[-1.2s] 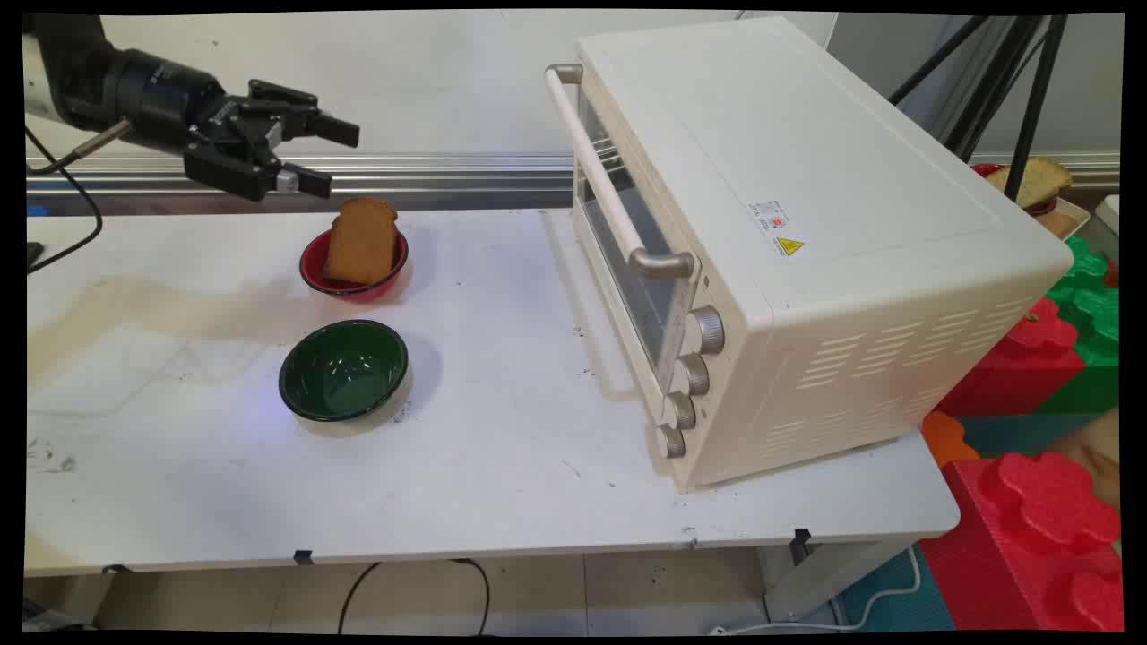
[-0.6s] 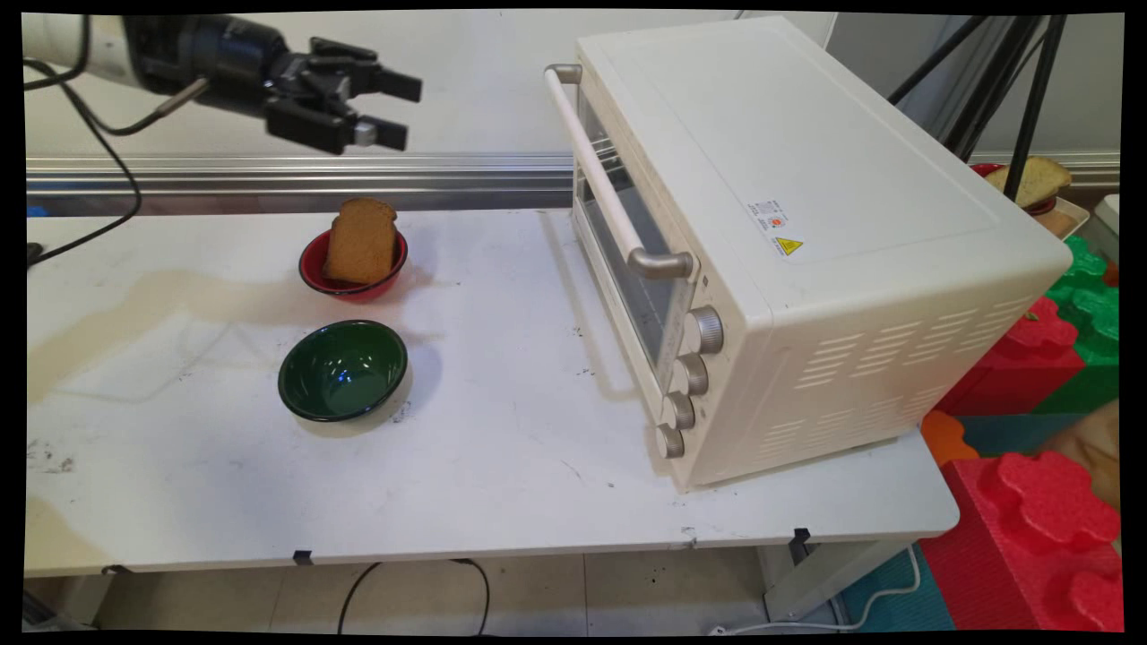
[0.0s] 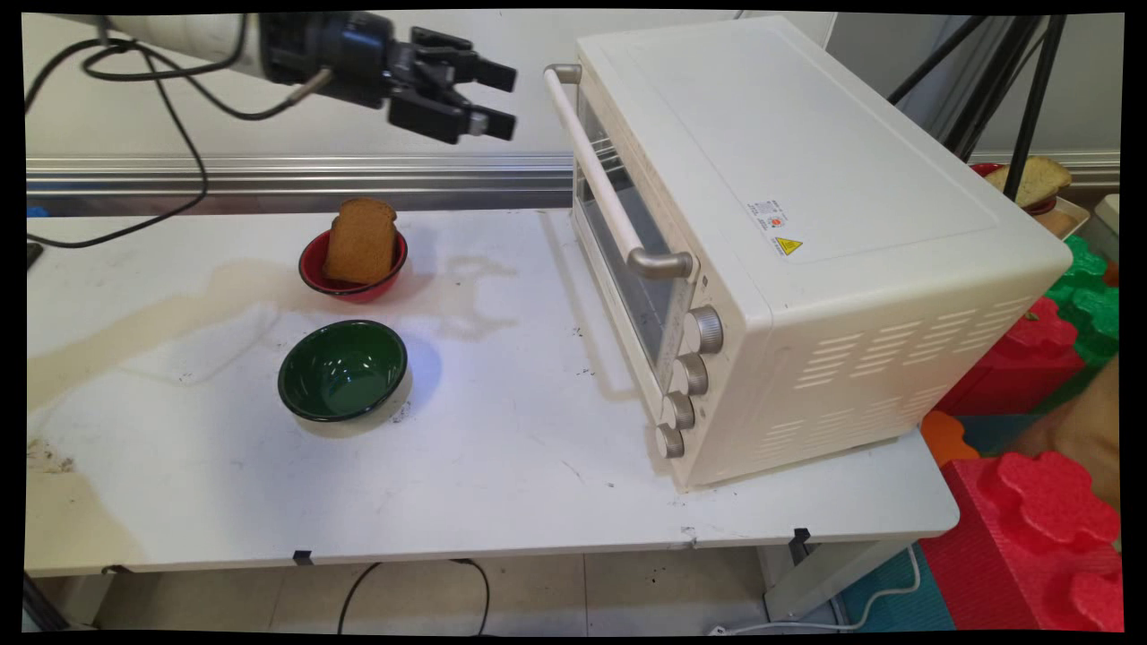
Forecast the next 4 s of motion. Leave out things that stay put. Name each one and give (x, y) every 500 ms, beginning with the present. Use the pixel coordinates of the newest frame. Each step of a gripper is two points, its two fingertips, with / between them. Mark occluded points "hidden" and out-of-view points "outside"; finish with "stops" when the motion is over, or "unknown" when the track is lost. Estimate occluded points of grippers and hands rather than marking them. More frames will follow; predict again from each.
white toaster oven glass door: (620, 233) (620, 233) (620, 233) (620, 233) (620, 233) (602, 242) (584, 251) (545, 279) (525, 301)
black robot gripper: (514, 79)/(513, 127) (559, 92)/(565, 141) (586, 110)/(588, 141) (608, 128)/(603, 139) (617, 138)/(611, 149) (585, 165)/(580, 176) (554, 192)/(548, 202) (487, 246)/(480, 257) (452, 288)/(444, 299)

